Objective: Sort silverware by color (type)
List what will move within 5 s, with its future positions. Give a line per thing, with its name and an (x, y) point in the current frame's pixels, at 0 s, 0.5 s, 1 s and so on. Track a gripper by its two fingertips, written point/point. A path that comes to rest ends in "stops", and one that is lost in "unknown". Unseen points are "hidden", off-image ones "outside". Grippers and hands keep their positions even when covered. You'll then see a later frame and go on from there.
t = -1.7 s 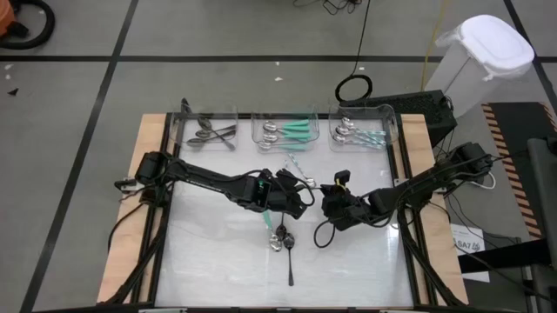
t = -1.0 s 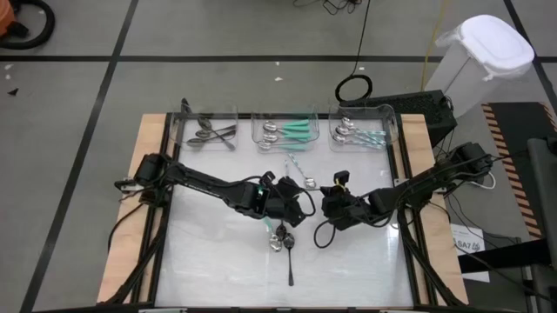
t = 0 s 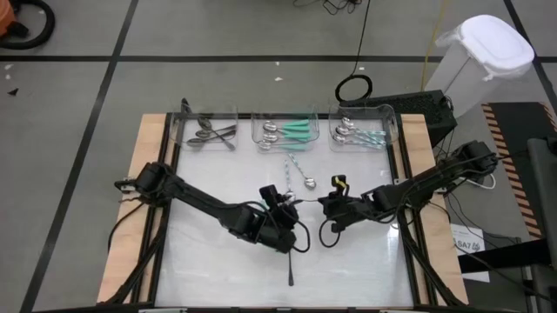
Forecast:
black spoon: (308, 201) (307, 201) (307, 200) (306, 200) (307, 198) (311, 190) (311, 193) (312, 195) (310, 197) stops
robot's left gripper: (291, 196)/(296, 209) (291, 197)/(295, 206) (293, 198)/(294, 198) (292, 194)/(296, 202) (293, 196)/(293, 196) (293, 192)/(293, 192) (302, 193)/(302, 193) (300, 194)/(300, 195) (298, 192)/(301, 195) (288, 175)/(290, 180) (282, 185)/(284, 190)
robot's right gripper: (318, 199)/(318, 199) (318, 199)/(318, 199) (317, 199)/(317, 199) (316, 199)/(316, 199) (316, 199)/(317, 195) (321, 192)/(321, 184) (321, 188)/(322, 181) (321, 187)/(321, 186) (320, 190)/(320, 189) (314, 187)/(314, 186) (309, 192)/(310, 191)

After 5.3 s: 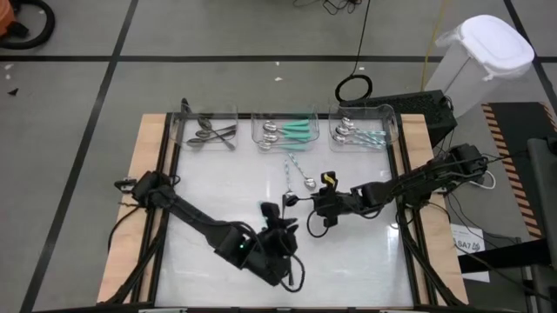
black spoon: (307, 199) (307, 199) (307, 198) (307, 198) (305, 198) (302, 193) (299, 187) (289, 179) (251, 159) (219, 136) (211, 126)
robot's left gripper: (298, 216)/(299, 221) (284, 204)/(284, 209) (260, 172)/(262, 177) (290, 207)/(290, 212) (295, 192)/(298, 202) (301, 195)/(302, 202) (299, 195)/(299, 195) (273, 179)/(273, 179) (245, 169)/(245, 169) (216, 135)/(216, 135) (209, 128)/(209, 128)
robot's right gripper: (311, 196)/(311, 194) (311, 196)/(311, 194) (310, 196)/(310, 195) (310, 196)/(310, 196) (307, 197)/(307, 197) (307, 196)/(307, 196) (307, 196)/(307, 195) (311, 188)/(312, 183) (321, 187)/(321, 181) (322, 189)/(323, 183) (318, 188)/(318, 182)

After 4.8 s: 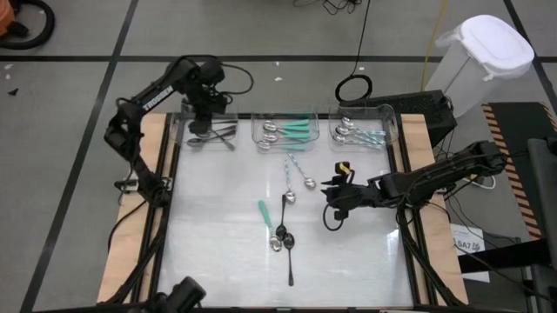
robot's left gripper: (209, 127)/(209, 127) (208, 127)/(208, 127) (207, 125)/(207, 125) (212, 125)/(212, 125) (210, 123)/(210, 124) (207, 127)/(207, 128) (204, 122)/(206, 125) (232, 123)/(233, 126) (264, 177)/(263, 180) (270, 202)/(269, 204) (266, 219)/(265, 221)
robot's right gripper: (321, 189)/(321, 183) (318, 188)/(317, 182) (317, 187)/(316, 182) (317, 188)/(316, 182) (317, 188)/(316, 182) (317, 188)/(316, 182) (317, 188)/(316, 182) (317, 188)/(316, 182) (319, 191)/(319, 185) (323, 207)/(323, 200) (325, 216)/(325, 209)

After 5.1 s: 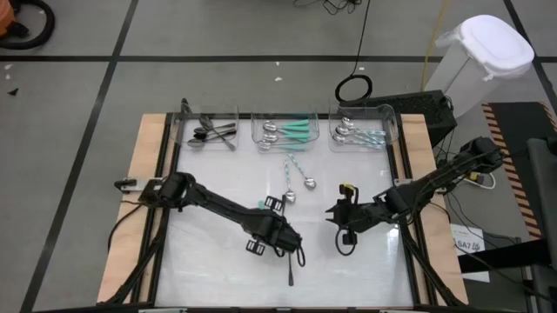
teal-handled spoon: (269, 226) (269, 226) (269, 226) (269, 226) (269, 226) (269, 225) (269, 224) (273, 221) (278, 219) (283, 218) (291, 219)
robot's left gripper: (267, 220)/(266, 222) (255, 217)/(254, 219) (252, 209)/(252, 212) (260, 210)/(259, 213) (267, 213)/(262, 221) (271, 215)/(266, 222) (270, 221)/(264, 227) (270, 224)/(269, 225) (276, 222)/(275, 223) (283, 219)/(282, 220) (292, 218)/(291, 220)
robot's right gripper: (326, 218)/(325, 212) (329, 227)/(328, 220) (332, 232)/(331, 226) (330, 230)/(330, 223) (330, 229)/(329, 222) (328, 223)/(327, 217) stops

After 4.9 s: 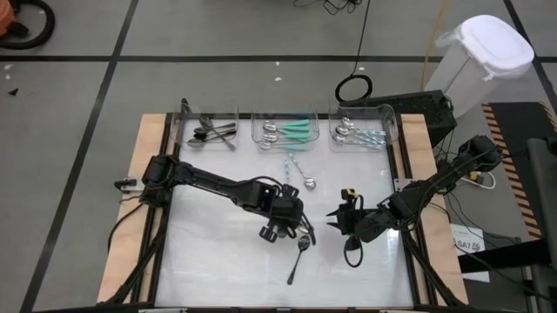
teal-handled spoon: (288, 217) (303, 226) (320, 225) (329, 228) (332, 235) (336, 242) (335, 237) (334, 232) (329, 223) (326, 224) (323, 225)
robot's left gripper: (289, 217)/(288, 218) (303, 222)/(303, 223) (319, 216)/(319, 218) (333, 221)/(333, 223) (341, 238)/(341, 240) (341, 240)/(341, 242) (343, 238)/(343, 240) (335, 229)/(336, 236) (304, 217)/(306, 231) (315, 220)/(317, 236) (319, 218)/(319, 232)
robot's right gripper: (327, 222)/(326, 216) (338, 215)/(339, 209) (328, 222)/(328, 216) (322, 230)/(322, 223) (321, 232)/(320, 224) (324, 244)/(321, 227) (322, 239)/(320, 225) (322, 234)/(321, 228) (323, 225)/(324, 219) (327, 227)/(327, 222) (331, 231)/(332, 227)

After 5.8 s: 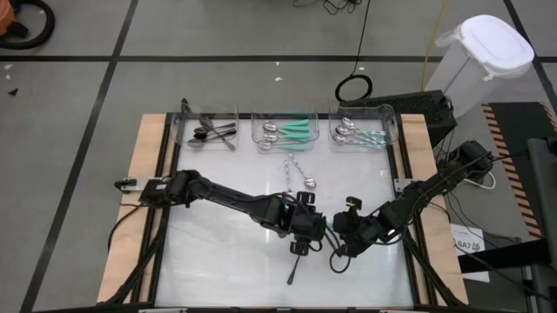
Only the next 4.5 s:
teal-handled spoon: (319, 225) (319, 225) (319, 225) (319, 224) (319, 224) (315, 222) (304, 209) (298, 172) (292, 130) (286, 116)
robot's left gripper: (316, 216)/(314, 228) (315, 218)/(314, 231) (314, 215)/(314, 224) (314, 218)/(314, 225) (313, 218)/(314, 225) (311, 218)/(311, 220) (295, 205)/(295, 207) (294, 170)/(294, 173) (293, 129)/(293, 131) (288, 122)/(288, 125)
robot's right gripper: (333, 230)/(334, 225) (334, 229)/(334, 224) (332, 230)/(333, 225) (332, 229)/(333, 224) (332, 229)/(332, 224) (331, 226)/(333, 216) (345, 222)/(347, 210) (345, 223)/(344, 211) stops

